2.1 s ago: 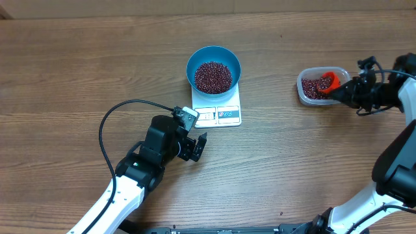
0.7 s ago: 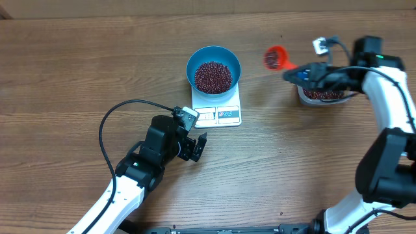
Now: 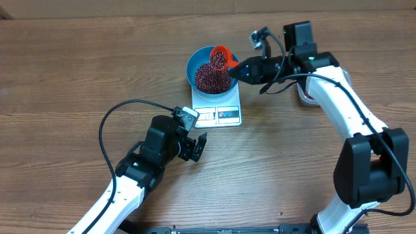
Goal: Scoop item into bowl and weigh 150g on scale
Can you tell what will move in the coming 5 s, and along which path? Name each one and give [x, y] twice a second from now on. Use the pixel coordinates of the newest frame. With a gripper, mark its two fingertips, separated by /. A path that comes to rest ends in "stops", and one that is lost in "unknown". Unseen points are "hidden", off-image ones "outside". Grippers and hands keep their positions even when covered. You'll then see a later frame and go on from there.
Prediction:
robot's right gripper: [230, 74]/[230, 74] [227, 75]/[227, 75] [228, 76]/[228, 76] [229, 73]/[229, 73] [229, 73]/[229, 73] [229, 73]/[229, 73] [233, 71]/[233, 71] [233, 71]/[233, 71] [233, 71]/[233, 71] [233, 70]/[233, 70] [236, 66]/[236, 66]

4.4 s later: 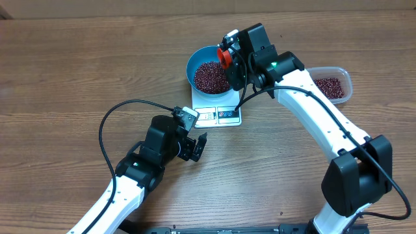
red measuring scoop: [226, 59] [227, 58] [228, 57] [219, 49] hidden [330, 45] hidden hidden hidden hidden [321, 88]
robot's right gripper: [233, 70]/[233, 70] [235, 67]/[235, 67] [237, 66]/[237, 66] [229, 67]/[229, 67] [254, 57]/[254, 57] [349, 71]/[349, 71] [346, 92]/[346, 92] [338, 94]/[338, 94] [333, 97]/[333, 97] [320, 99]/[320, 99] [321, 97]/[321, 97]

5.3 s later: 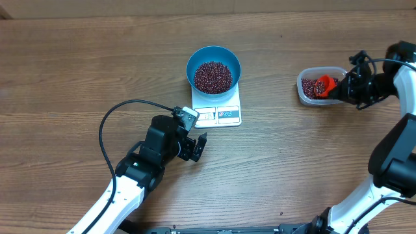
red measuring scoop: [326, 87] [328, 83] [324, 68] [263, 61] [237, 61] [223, 62] stops
robot's right gripper: [330, 95]/[330, 95] [332, 93]/[332, 93] [327, 79]/[327, 79] [271, 71]/[271, 71] [233, 73]/[233, 73] [232, 73]/[232, 73] stops

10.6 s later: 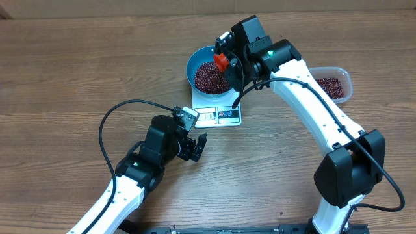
red measuring scoop: [222, 63] hidden hidden hidden hidden [325, 69] [318, 76] [311, 83] stops
robot's right gripper: [233, 74]/[233, 74] [232, 74]/[232, 74] [230, 73]/[230, 73] [234, 69]/[234, 69] [303, 56]/[303, 56] [327, 81]/[327, 81] [321, 87]/[321, 87] [313, 92]/[313, 92] [312, 93]/[312, 93] [315, 93]/[315, 93] [312, 98]/[312, 98]

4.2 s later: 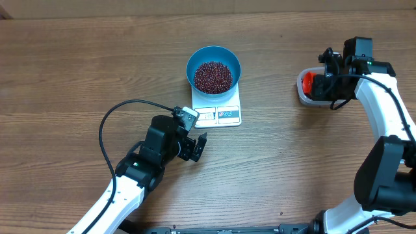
red measuring scoop: [311, 84] [311, 85] [312, 85] [309, 84] [294, 73] [279, 63] [248, 60] [227, 59] [227, 56] stops
robot's right gripper: [313, 93]/[313, 93] [314, 94]/[314, 94] [311, 98]/[311, 98] [317, 97]/[317, 97] [325, 87]/[325, 87] [292, 75]/[292, 75] [245, 77]/[245, 77] [236, 71]/[236, 71] stops

